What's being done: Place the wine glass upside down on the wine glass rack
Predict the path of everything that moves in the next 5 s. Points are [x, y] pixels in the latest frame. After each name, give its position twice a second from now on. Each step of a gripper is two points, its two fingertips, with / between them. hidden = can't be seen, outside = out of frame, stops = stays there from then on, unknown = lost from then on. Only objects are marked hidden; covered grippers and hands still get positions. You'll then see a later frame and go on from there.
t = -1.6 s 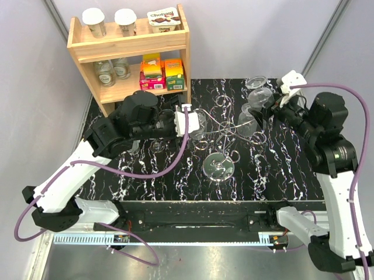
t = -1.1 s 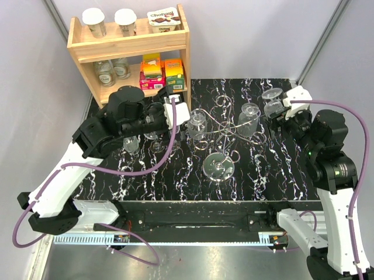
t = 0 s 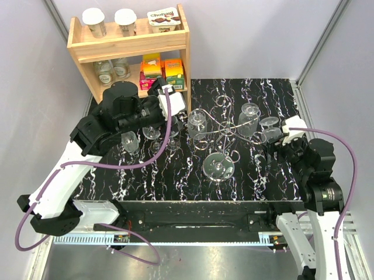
ribbed wine glass: [271, 132] [266, 135] [260, 137] [258, 138] [257, 137] [260, 135] [268, 130] [275, 126] [285, 123] [270, 139] [253, 161]
robot's left gripper: [175, 94]/[186, 122] [175, 94]/[186, 122] [176, 94]/[187, 121] [176, 94]/[186, 121] [180, 101]/[189, 127] [182, 101]/[191, 128] [187, 110]/[192, 137] [186, 126]/[191, 152] [190, 129]/[193, 154] [186, 128]/[190, 153] [181, 123]/[186, 148]
robot's right gripper: [262, 142]/[279, 135] [256, 146]/[271, 139] [252, 147]/[266, 139] [248, 150]/[262, 140] [248, 149]/[262, 139] [252, 147]/[266, 138] [261, 141]/[278, 133] [268, 135]/[287, 127] [278, 128]/[299, 121] [259, 148]/[274, 133] [246, 178]/[253, 156]

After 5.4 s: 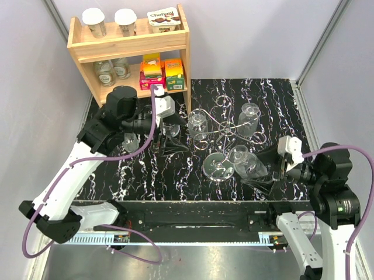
ribbed wine glass: [248, 163] [245, 142] [244, 135] [245, 132] [247, 126] [250, 109] [254, 95] [259, 89] [262, 86] stops
robot's left gripper: [188, 124]/[190, 149] [219, 114]/[218, 143] [231, 102]/[232, 132] [243, 102]/[243, 132] [219, 86]/[223, 119] [178, 125]/[184, 151] [183, 146]/[188, 165] [193, 141]/[200, 161] [203, 145]/[208, 165] [209, 144]/[214, 155] [213, 141]/[217, 150]
robot's right gripper: [242, 176]/[246, 156] [238, 148]/[242, 131] [238, 149]/[242, 131] [238, 150]/[241, 132] [239, 142]/[245, 125] [243, 121]/[253, 104] [246, 107]/[256, 91] [253, 98]/[265, 85] [255, 97]/[266, 84] [254, 98]/[265, 86] [253, 99]/[264, 87]

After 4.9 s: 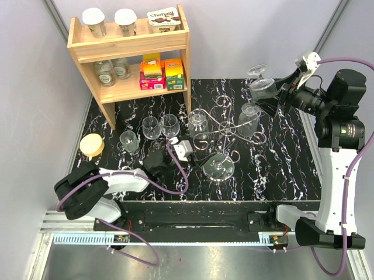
ribbed wine glass: [262, 86] [261, 87] [261, 91] [261, 95] [261, 98] [262, 95] [262, 95] [257, 97] [241, 101] [231, 102] [226, 101]
chrome wire glass rack: [223, 140] [223, 140] [224, 139] [223, 137] [218, 136] [213, 138] [208, 139] [201, 135] [198, 136] stops
ribbed wine glass: [198, 125] [198, 125] [198, 123] [200, 118] [197, 113] [201, 110] [201, 108] [193, 105] [188, 106] stops
ribbed wine glass: [248, 121] [248, 121] [249, 120] [251, 119] [246, 124] [244, 132] [241, 135] [232, 133] [228, 132] [226, 133] [225, 133]
robot's left gripper: [212, 141]/[217, 152] [217, 141]/[221, 148] [220, 141]/[222, 144] [218, 136]/[220, 139] [211, 133]/[213, 136] [207, 133]/[208, 136] [203, 131]/[205, 134] [195, 129]/[196, 132] [192, 131]/[194, 135] [186, 126]/[195, 145] [179, 125]/[186, 144]
robot's right gripper: [254, 99]/[265, 86] [253, 100]/[264, 88] [253, 103]/[264, 91] [253, 107]/[264, 94] [253, 111]/[264, 97] [254, 107]/[266, 94] [254, 107]/[266, 94] [251, 109]/[262, 97] [235, 113]/[243, 102] [225, 109]/[233, 98] [220, 107]/[226, 94]

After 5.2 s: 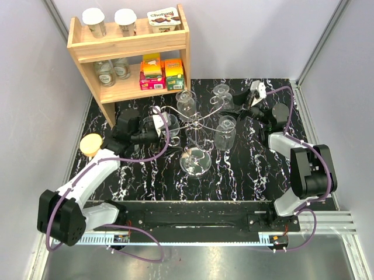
ribbed wine glass: [224, 100] [219, 103] [215, 104] [213, 105] [210, 108] [212, 113] [215, 111] [218, 111] [220, 113] [222, 115] [226, 116]
ribbed wine glass: [186, 106] [186, 106] [186, 106] [187, 106] [187, 106] [190, 107] [192, 106] [195, 105] [196, 104] stops
robot's left gripper: [177, 129]/[183, 148] [169, 126]/[177, 145] [165, 125]/[174, 142] [163, 123]/[172, 140] [162, 120]/[171, 137] stops
robot's right gripper: [217, 110]/[222, 98] [212, 114]/[216, 101] [209, 115]/[212, 102] [209, 113]/[212, 101] [207, 120]/[208, 106] [209, 124]/[209, 110] [211, 122]/[213, 108] [219, 120]/[222, 106] [217, 127]/[218, 112] [218, 125]/[221, 111] [221, 125]/[225, 111]

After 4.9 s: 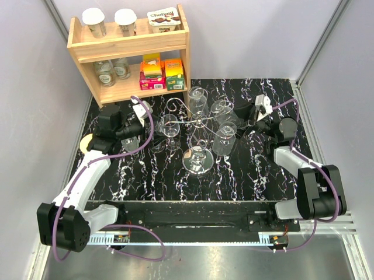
ribbed wine glass: [226, 116] [231, 113] [232, 110] [231, 109] [227, 109] stops
robot's left gripper: [160, 119]/[169, 136] [159, 119]/[169, 136] [160, 119]/[169, 136] [160, 119]/[170, 136] [160, 119]/[170, 137] [160, 120]/[170, 137] [161, 121]/[170, 139] [147, 118]/[159, 135] [120, 117]/[136, 131] [114, 133]/[126, 148] [125, 136]/[132, 152]
robot's right gripper: [221, 125]/[225, 111] [225, 122]/[231, 108] [227, 119]/[234, 106] [225, 117]/[231, 104] [223, 117]/[229, 104] [223, 118]/[229, 105] [222, 125]/[230, 108] [230, 126]/[241, 108] [234, 133]/[244, 118] [237, 136]/[246, 124] [238, 138]/[247, 128]

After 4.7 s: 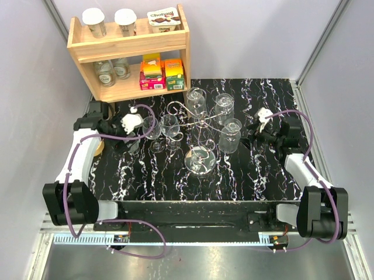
ribbed wine glass: [130, 143] [130, 143] [130, 143] [130, 143] [127, 140] [123, 123] [127, 85] [146, 61] [172, 60] [180, 65] [183, 71]
robot's left gripper: [120, 134]/[130, 150] [125, 137]/[132, 151] [128, 142]/[132, 150] [131, 147]/[131, 148] [122, 151]/[123, 152] [124, 132]/[125, 133] [126, 89]/[127, 91] [143, 66]/[143, 67] [166, 60]/[166, 61] [177, 68]/[177, 69] [177, 74]/[177, 75]
robot's right gripper: [238, 138]/[246, 127] [239, 138]/[248, 128] [239, 139]/[248, 129] [239, 140]/[248, 129] [241, 140]/[250, 129] [254, 124]/[270, 112] [247, 95]/[261, 80] [202, 80]/[203, 73] [189, 82]/[186, 75] [188, 81]/[184, 74] [198, 83]/[196, 74]

